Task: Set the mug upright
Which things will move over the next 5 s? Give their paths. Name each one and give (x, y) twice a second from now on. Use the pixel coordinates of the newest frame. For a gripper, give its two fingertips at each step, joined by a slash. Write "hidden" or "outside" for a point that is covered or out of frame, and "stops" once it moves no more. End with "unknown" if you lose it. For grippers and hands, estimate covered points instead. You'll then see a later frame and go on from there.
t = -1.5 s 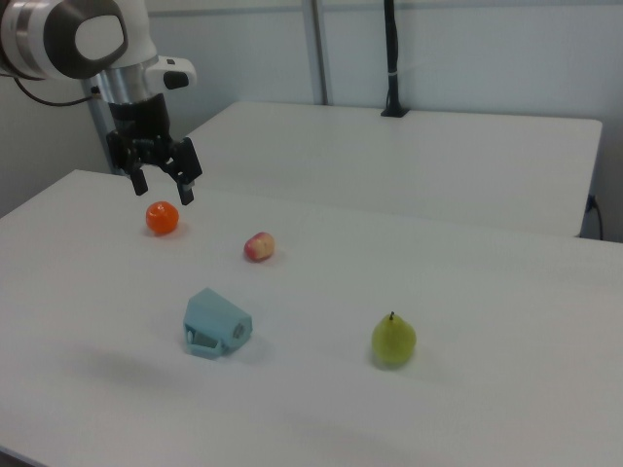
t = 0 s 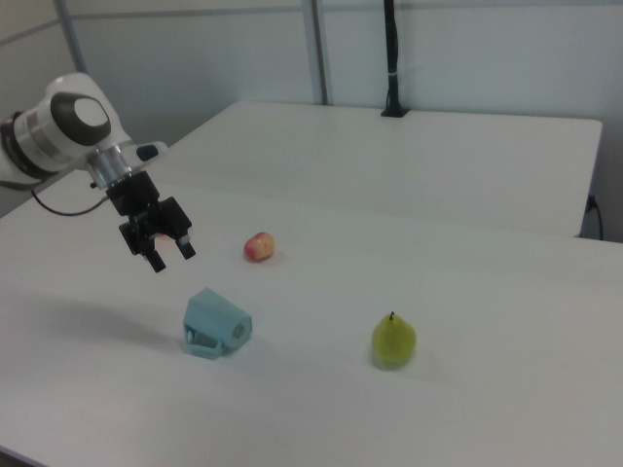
light blue mug: (216, 323) (216, 323) (211, 327) (206, 323) (200, 298) (193, 273) (187, 266) (181, 266) stops
black robot gripper: (160, 270)/(190, 256) (181, 303)/(209, 284) (200, 310)/(219, 300) (213, 308)/(225, 305) (209, 287)/(220, 284) (205, 266)/(214, 263) (195, 258)/(210, 258) (182, 256)/(208, 258) (169, 240)/(202, 245) (156, 211)/(195, 221) (148, 194)/(190, 206)

